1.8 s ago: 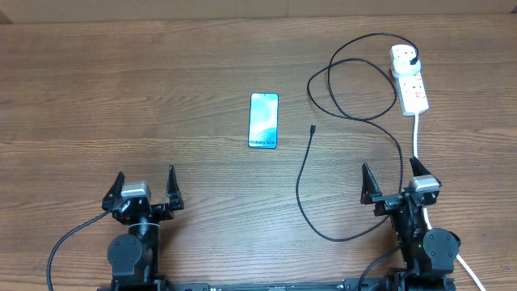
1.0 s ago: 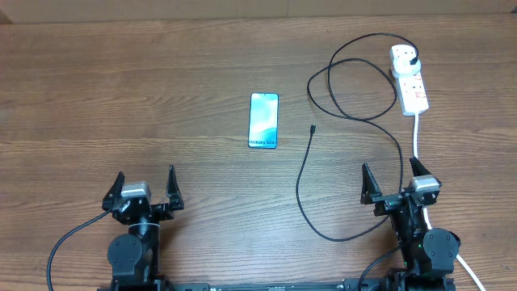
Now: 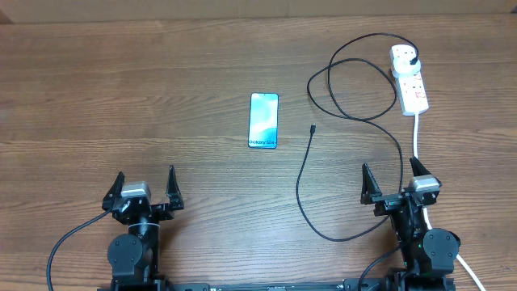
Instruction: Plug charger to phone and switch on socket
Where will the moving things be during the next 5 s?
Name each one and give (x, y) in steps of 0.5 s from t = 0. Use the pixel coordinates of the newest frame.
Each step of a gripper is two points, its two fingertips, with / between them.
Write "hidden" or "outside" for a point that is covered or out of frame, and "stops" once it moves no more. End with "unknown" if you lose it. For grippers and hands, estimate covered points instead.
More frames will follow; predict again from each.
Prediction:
robot's left gripper: (124, 174)/(168, 169) (124, 174)/(168, 169) (124, 172)/(168, 168) (146, 156)/(189, 171) (93, 149)/(152, 163) (146, 83)/(191, 100) (183, 89)/(233, 88) (223, 107)/(267, 101) (238, 113)/(278, 111) (241, 121)/(277, 119) (243, 126)/(279, 125)

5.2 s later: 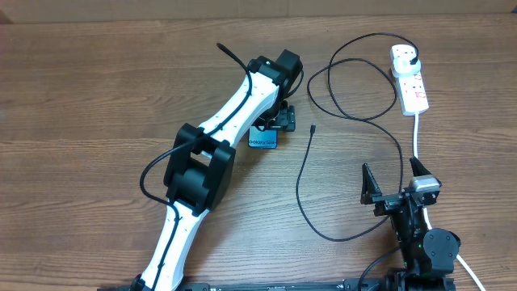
robot's left gripper: (246, 129)/(281, 129) (243, 125)/(277, 122) (242, 123)/(276, 119) (245, 123)/(280, 120) (242, 123)/(276, 117) stops

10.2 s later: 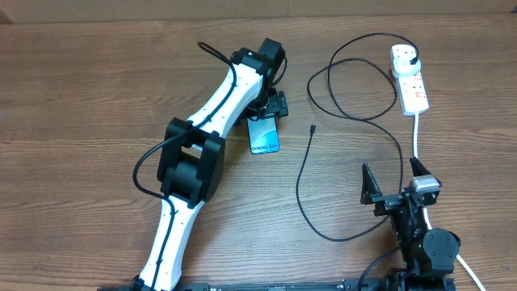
robot's left gripper: (243, 123)/(277, 116) (249, 128)/(283, 122) (246, 127)/(280, 121) (246, 124)/(280, 118) (244, 126)/(278, 119) (244, 126)/(277, 119) (248, 125)/(275, 119) (250, 125)/(274, 120) (253, 129)/(276, 123) (250, 130)/(272, 122) (258, 123)/(281, 113)

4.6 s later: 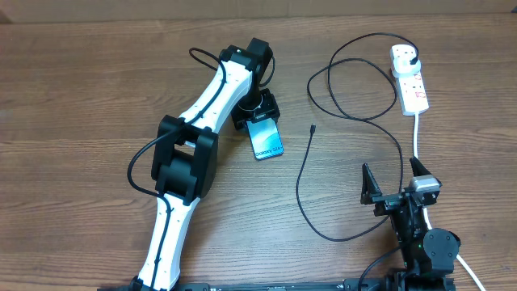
blue-screen smartphone: (263, 131) (269, 128) (278, 122) (284, 116) (284, 116) (284, 116) (284, 116) (284, 116) (283, 118) stops
robot's left gripper: (251, 130)/(273, 121) (260, 123)/(283, 113) (260, 121)/(280, 109) (255, 120)/(279, 105) (259, 117)/(293, 106) (260, 110)/(293, 98) (262, 109)/(295, 97) (264, 115)/(296, 104) (265, 119)/(295, 110) (261, 123)/(291, 115) (263, 126)/(292, 116)

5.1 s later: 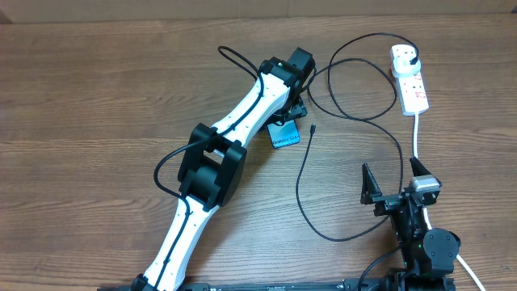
blue-screen smartphone: (280, 120) (280, 121) (279, 121) (279, 121) (277, 124) (279, 122) (283, 119) (286, 109) (289, 89) (293, 80) (296, 78)
robot's left gripper: (263, 126)/(291, 116) (265, 126)/(290, 117) (267, 126)/(289, 118) (266, 126)/(287, 118) (264, 128)/(285, 119) (262, 128)/(284, 120) (267, 123)/(289, 113) (279, 115)/(299, 99) (282, 97)/(296, 73) (291, 88)/(299, 60) (290, 87)/(298, 58)

